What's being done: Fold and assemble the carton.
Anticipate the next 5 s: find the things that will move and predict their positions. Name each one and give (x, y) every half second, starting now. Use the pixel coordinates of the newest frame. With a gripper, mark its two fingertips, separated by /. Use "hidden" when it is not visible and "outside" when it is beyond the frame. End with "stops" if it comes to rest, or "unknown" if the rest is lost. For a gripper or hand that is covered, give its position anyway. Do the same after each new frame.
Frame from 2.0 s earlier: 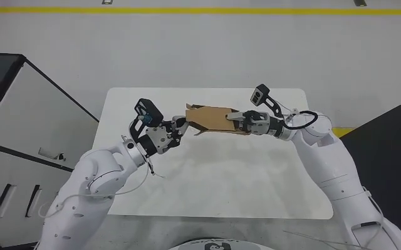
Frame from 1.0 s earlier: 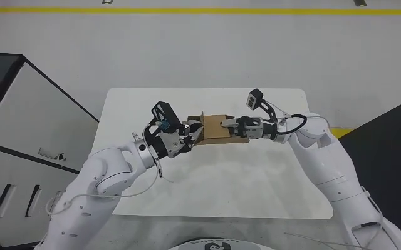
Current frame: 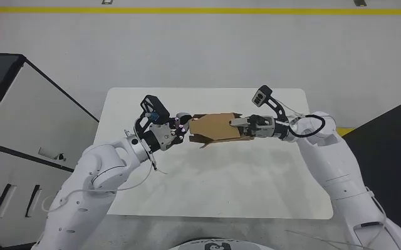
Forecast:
brown cardboard carton: (219, 128) (218, 133) (217, 137) (217, 141) (216, 144) (217, 141) (220, 131) (220, 131) (220, 132) (225, 127) (229, 122)
robot's left gripper: (193, 118)/(193, 119) (194, 119)/(194, 119) (194, 122)/(194, 122) (194, 124)/(194, 124) (195, 125)/(196, 126) (191, 121)/(191, 121) (185, 121)/(185, 121) (199, 127)/(199, 127) (201, 128)/(201, 128) (188, 117)/(188, 118) (190, 115)/(190, 115)
robot's right gripper: (229, 126)/(229, 126) (228, 133)/(228, 133) (226, 137)/(226, 137) (225, 142)/(224, 142) (224, 143)/(224, 143) (225, 138)/(225, 138) (229, 128)/(229, 128) (224, 130)/(224, 130) (222, 130)/(222, 130) (236, 121)/(236, 122) (243, 120)/(243, 121)

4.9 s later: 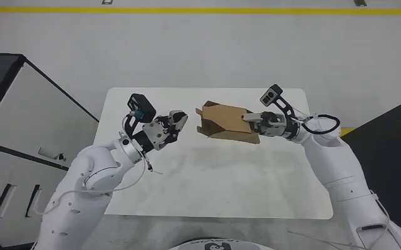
brown cardboard carton: (229, 122) (231, 122) (235, 123) (234, 122) (233, 126) (232, 126) (233, 130) (233, 133) (233, 133) (234, 130) (234, 128)
robot's left gripper: (188, 116)/(188, 116) (192, 115)/(192, 115) (192, 116)/(193, 116) (197, 118)/(197, 118) (211, 127)/(211, 127) (214, 130)/(214, 130) (215, 134)/(216, 135) (218, 139)/(218, 140) (220, 142)/(220, 142) (211, 130)/(211, 131) (213, 133)/(213, 134)
robot's right gripper: (240, 120)/(240, 121) (244, 120)/(244, 120) (251, 120)/(251, 121) (250, 119)/(250, 120) (246, 122)/(246, 123) (244, 120)/(244, 120) (243, 126)/(243, 126) (243, 125)/(243, 126) (240, 128)/(240, 129) (247, 124)/(247, 124) (246, 124)/(246, 125)

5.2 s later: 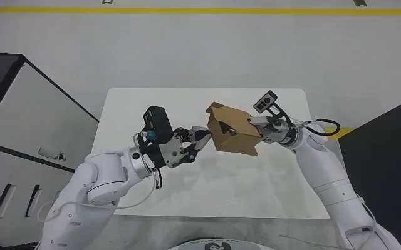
robot's left gripper: (213, 133)/(213, 133) (214, 135)/(214, 135) (213, 131)/(213, 131) (218, 137)/(218, 138) (217, 136)/(217, 137) (217, 135)/(218, 135) (220, 135)/(220, 135) (222, 137)/(222, 138) (222, 138)/(222, 138) (212, 126)/(213, 126) (207, 119)/(207, 119)
robot's right gripper: (246, 124)/(245, 124) (239, 116)/(239, 116) (241, 123)/(240, 123) (238, 128)/(238, 129) (239, 127)/(239, 128) (240, 127)/(239, 127) (240, 127)/(239, 127) (239, 127)/(239, 128) (241, 127)/(241, 127) stops

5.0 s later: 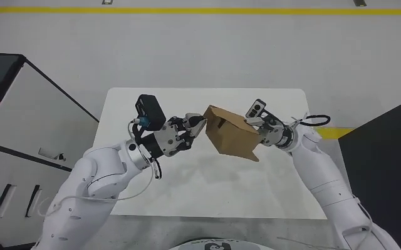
brown cardboard carton: (232, 132) (231, 134) (233, 138) (235, 140) (236, 140) (237, 140) stops
robot's left gripper: (207, 119)/(207, 119) (200, 112)/(200, 113) (209, 118)/(210, 118) (218, 126)/(218, 126) (220, 129)/(221, 129) (220, 129)/(220, 130) (218, 126)/(218, 127) (222, 129)/(222, 130) (220, 129)/(221, 129) (218, 125)/(218, 125) (214, 121)/(214, 122)

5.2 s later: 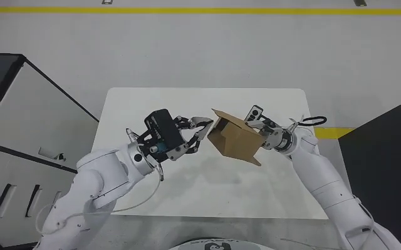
robot's left gripper: (214, 120)/(214, 120) (208, 106)/(208, 107) (215, 120)/(216, 120) (225, 127)/(225, 127) (229, 129)/(229, 130) (233, 132)/(233, 132) (233, 130)/(233, 131) (236, 132)/(236, 133) (232, 130)/(232, 130) stops

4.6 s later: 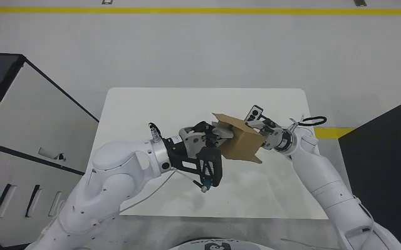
robot's left gripper: (232, 129)/(232, 130) (230, 128)/(230, 128) (232, 131)/(232, 131) (232, 131)/(232, 132) (232, 131)/(232, 131) (230, 128)/(230, 128) (207, 109)/(207, 110) (213, 103)/(213, 103) (220, 105)/(220, 105) (217, 110)/(217, 111) (216, 119)/(216, 119)

